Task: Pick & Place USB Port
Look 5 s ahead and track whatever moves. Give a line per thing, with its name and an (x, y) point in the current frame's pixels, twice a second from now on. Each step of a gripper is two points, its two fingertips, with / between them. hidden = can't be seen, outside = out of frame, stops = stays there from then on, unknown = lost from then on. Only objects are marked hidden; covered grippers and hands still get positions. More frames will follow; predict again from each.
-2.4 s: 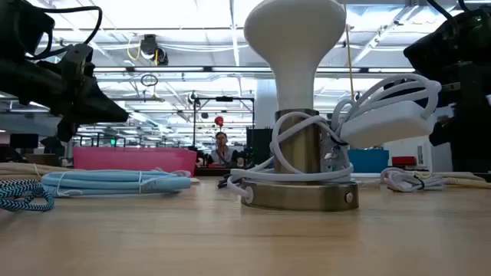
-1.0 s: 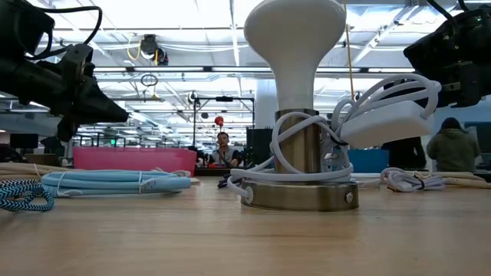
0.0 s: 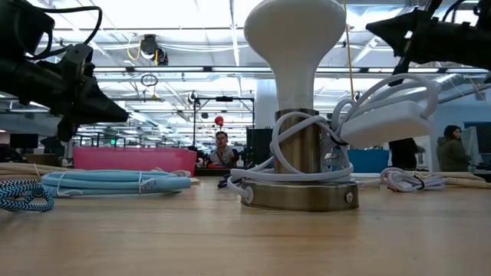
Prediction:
robot's left gripper: (128, 118)/(129, 116) (129, 116)/(130, 114) (114, 74)/(114, 71) outside outside (152, 47)/(152, 46) (156, 54)/(158, 53) (106, 114)/(107, 109) (182, 121)/(173, 123) (181, 154)/(172, 162) (174, 156)/(166, 160)
robot's right gripper: (366, 42)/(366, 42) (378, 47)/(378, 47) (379, 53)/(379, 53) (381, 58)/(381, 58) (381, 58)/(381, 58) outside (315, 41)/(317, 56) (281, 39)/(282, 55) (274, 26)/(277, 44) stops

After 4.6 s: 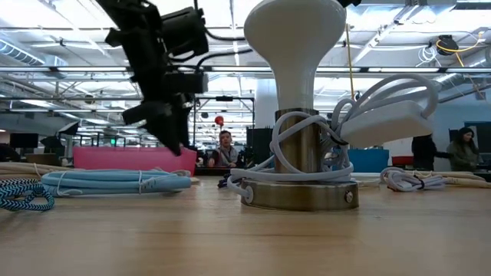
small grey coiled cable: (168, 176) (168, 176) (169, 176) (177, 158) (188, 109) (168, 139) hidden hidden hidden hidden hidden
robot's left gripper: (190, 146)/(182, 154) (174, 156)/(167, 160) (164, 182)/(156, 186) (165, 167)/(165, 167) (186, 106)/(186, 105) (175, 153)/(176, 152) (176, 166)/(180, 164) (165, 151)/(174, 147) (160, 71)/(165, 61) (147, 62)/(153, 53) (152, 59)/(158, 50)
robot's right gripper: (273, 24)/(277, 44) (272, 24)/(277, 44) (272, 23)/(277, 44) (272, 23)/(276, 44) (269, 19)/(274, 40) (269, 18)/(273, 40) (269, 17)/(274, 39) (269, 17)/(274, 39) (305, 63)/(308, 76) (365, 144)/(375, 144) (365, 176)/(385, 182)

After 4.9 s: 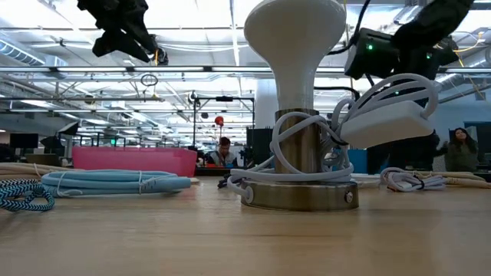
small white cable: (364, 181) (364, 181) (362, 181) (349, 179) hidden hidden hidden hidden hidden hidden hidden
robot's left gripper: (151, 61)/(156, 52) (153, 57)/(158, 48) (153, 56)/(159, 47) (155, 55)/(160, 46) (154, 55)/(160, 46) (154, 53)/(159, 43) (153, 49)/(159, 39) stops
robot's right gripper: (371, 177)/(390, 181) (367, 182)/(389, 189) (364, 191)/(375, 194) (342, 185)/(344, 187) (298, 116)/(300, 117) (334, 98)/(337, 98) (347, 133)/(349, 133) (336, 127)/(338, 128) (328, 135)/(329, 136) (325, 147)/(327, 147) (314, 135)/(327, 138)

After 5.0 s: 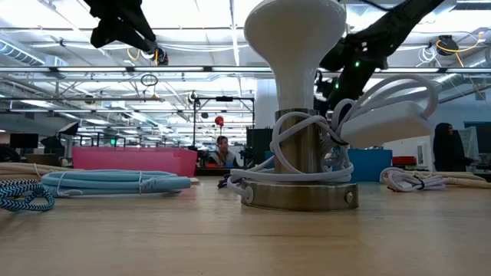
white cable with black tie: (412, 180) (412, 180) (412, 180) (412, 180) (412, 180) (412, 180) (410, 180) (401, 179) hidden hidden hidden
robot's left gripper: (151, 50)/(156, 40) (151, 50)/(156, 40) (142, 70)/(148, 58) (185, 61)/(188, 42) (185, 58)/(188, 39) (179, 53)/(182, 33) (180, 53)/(183, 34) (186, 55)/(189, 37) (219, 28)/(221, 13) outside outside
robot's right gripper: (314, 135)/(327, 138) (318, 70)/(325, 80) (372, 75)/(378, 84) (427, 11)/(412, 33) (437, 146)/(420, 147) (432, 169)/(414, 166) (435, 191)/(420, 186) (404, 177)/(403, 176) (271, 7)/(271, 8) outside outside

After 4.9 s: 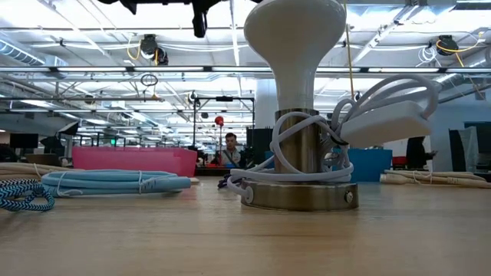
black coiled cable: (236, 181) (236, 181) (236, 181) (236, 181) (236, 181) (236, 181) (236, 181) (236, 181) (236, 181) (233, 164) (228, 135)
robot's left gripper: outside (200, 63)/(201, 61) (164, 133)/(167, 132) (170, 148)/(173, 146) (165, 147)/(177, 137) (188, 74)/(193, 59) (180, 104)/(191, 88) (213, 132)/(228, 124) (226, 164)/(243, 162) (231, 185)/(249, 184) (230, 186)/(232, 186)
robot's right gripper: outside outside outside outside outside outside/(234, 1) (278, 69)/(281, 77) (314, 60)/(314, 69) (400, 42)/(395, 51) (416, 41)/(410, 51) (410, 35)/(404, 46)

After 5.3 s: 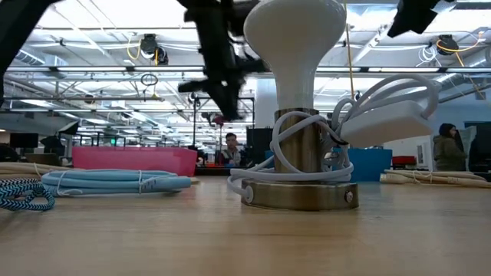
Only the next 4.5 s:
black coiled cable: (225, 118) (170, 103) (157, 143) (157, 146) hidden hidden hidden hidden hidden hidden
robot's left gripper: (227, 120)/(228, 120) (173, 108)/(174, 108) (163, 151)/(164, 151) (161, 151)/(162, 151) (155, 158)/(156, 158) (155, 159)/(165, 159) (181, 89)/(189, 83) (168, 39)/(174, 26) (153, 25)/(157, 10) (153, 25)/(157, 10)
robot's right gripper: (397, 22)/(391, 35) (382, 14)/(377, 29) (385, 10)/(380, 26) (385, 9)/(380, 25) (381, 4)/(377, 21) (381, 4)/(376, 21) (366, 42)/(367, 47) (387, 99)/(389, 99) (455, 178)/(456, 177) (438, 194)/(442, 193)

